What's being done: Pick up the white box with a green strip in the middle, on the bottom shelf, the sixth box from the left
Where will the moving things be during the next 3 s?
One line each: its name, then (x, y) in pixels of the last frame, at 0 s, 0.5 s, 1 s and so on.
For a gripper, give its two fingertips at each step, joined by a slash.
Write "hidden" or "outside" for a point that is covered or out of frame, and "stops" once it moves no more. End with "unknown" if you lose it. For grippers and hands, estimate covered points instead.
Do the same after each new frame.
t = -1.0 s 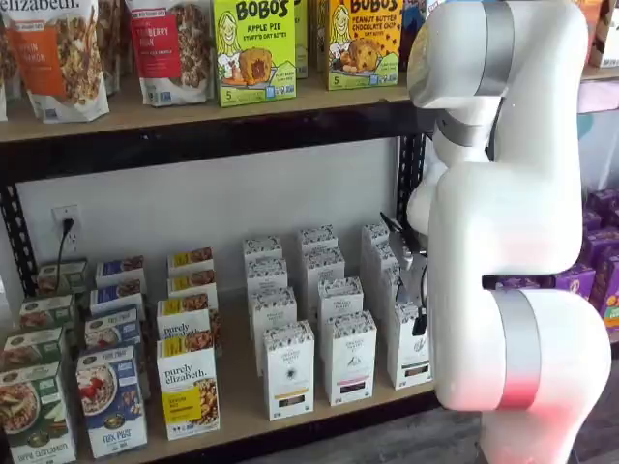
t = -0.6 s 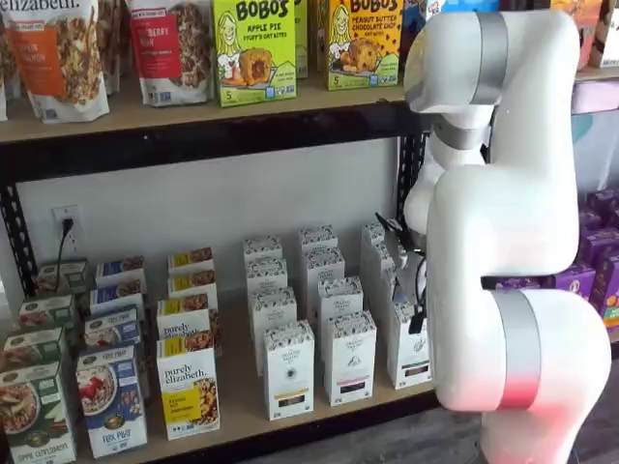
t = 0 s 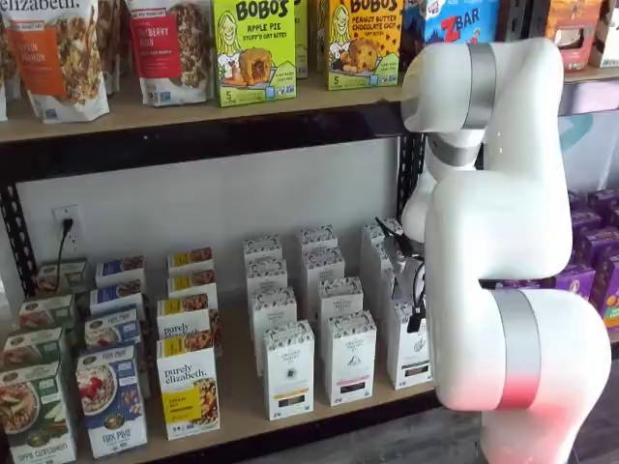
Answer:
gripper: (411, 329)/(397, 300) (410, 330)/(396, 302) (412, 332)/(398, 307) (412, 333)/(400, 312) (412, 332)/(400, 312) (410, 332)/(400, 315) (412, 334)/(402, 318)

